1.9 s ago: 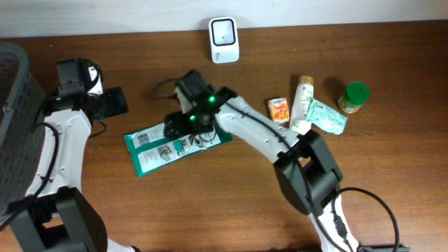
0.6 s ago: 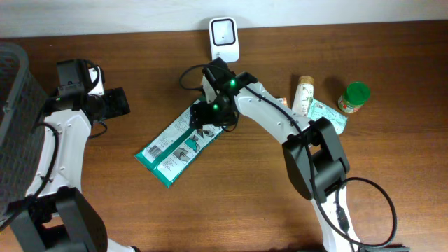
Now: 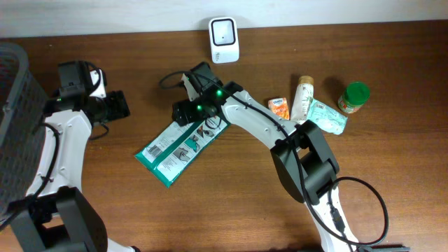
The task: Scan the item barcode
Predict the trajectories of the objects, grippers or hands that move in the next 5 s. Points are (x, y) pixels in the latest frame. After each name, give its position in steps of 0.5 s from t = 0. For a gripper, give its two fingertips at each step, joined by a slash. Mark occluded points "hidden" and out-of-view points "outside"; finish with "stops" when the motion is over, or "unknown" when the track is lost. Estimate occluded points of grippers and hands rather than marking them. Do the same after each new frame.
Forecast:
green 3M gloves packet: (184, 141) (191, 137) (196, 135) (197, 134) (197, 134) (199, 132) (197, 142) (195, 149) (195, 147) stops
robot's left gripper: (99, 112)/(124, 104) (107, 128)/(131, 117) (111, 130)/(135, 119) (162, 146)/(162, 146) (170, 151)/(170, 151) (168, 142)/(168, 142) (162, 124)/(162, 124) (156, 140)/(156, 140) (154, 145)/(154, 145) (166, 122)/(166, 122) (168, 118)/(168, 118)
robot's right gripper: (175, 115)/(196, 109) (188, 110)/(204, 101) (222, 136)/(241, 130) (230, 99)/(248, 96) (226, 83)/(244, 80) (198, 107)/(214, 102) (203, 134)/(221, 130) (205, 120)/(222, 117) (214, 112)/(231, 111) (217, 114)/(234, 113) (246, 91)/(264, 91)

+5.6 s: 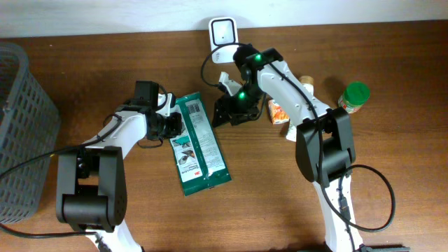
green 3M gloves packet: (198, 143) (198, 143) (193, 146) (197, 145) (194, 148) (194, 148) (192, 148) (187, 149) (187, 148) (200, 144) (209, 125)
robot's left gripper: (178, 128)/(178, 128) (178, 129)/(178, 129) (179, 130)/(179, 130) (179, 131)/(179, 131) (179, 131)/(179, 131) (179, 131)/(179, 131) (179, 131)/(179, 131) (179, 130)/(179, 130) (179, 130)/(179, 130) (162, 120)/(167, 119) (150, 121)/(159, 118)
robot's right gripper: (213, 124)/(229, 124) (204, 132)/(218, 134) (193, 137)/(199, 139) (192, 134)/(196, 136) (213, 136)/(220, 138) (222, 141)/(232, 142) (205, 145)/(213, 149) (185, 146)/(192, 149) (186, 147)/(186, 147) (207, 143)/(207, 143) (204, 125)/(204, 125)

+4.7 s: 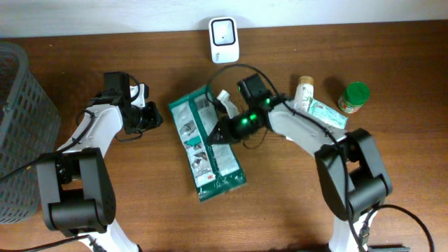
green 3M gloves packet: (206, 143) (210, 113) (243, 75) (265, 36) (263, 27) (254, 30) (258, 28) (265, 23) (313, 59) (332, 94) (323, 111)
robot's left gripper: (153, 120)/(160, 118) (146, 122)/(159, 118) (138, 125)/(166, 116) stops
robot's right gripper: (206, 139)/(206, 139) (215, 115)/(215, 114) (242, 86)/(242, 86) (271, 31)/(271, 31) (258, 23)/(258, 23) (258, 32)/(258, 32) (256, 33)/(256, 33) (267, 26)/(267, 26) (309, 68)/(309, 68) (326, 101)/(346, 96) (328, 86)/(369, 80)

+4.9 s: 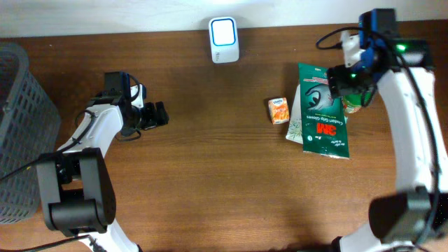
robot's left gripper: (138, 124)/(166, 116) (138, 124)/(166, 116) (138, 124)/(166, 116) (138, 124)/(166, 116) (138, 124)/(166, 116) (138, 124)/(166, 116) (130, 120)/(159, 112) (121, 67)/(160, 70) (98, 132)/(140, 131) (106, 156)/(146, 155) (109, 161)/(148, 160)
robot's right gripper: (327, 92)/(357, 87) (338, 105)/(388, 96) (344, 90)/(397, 83) (322, 133)/(367, 128) (311, 153)/(350, 149) (309, 156)/(346, 152) stops

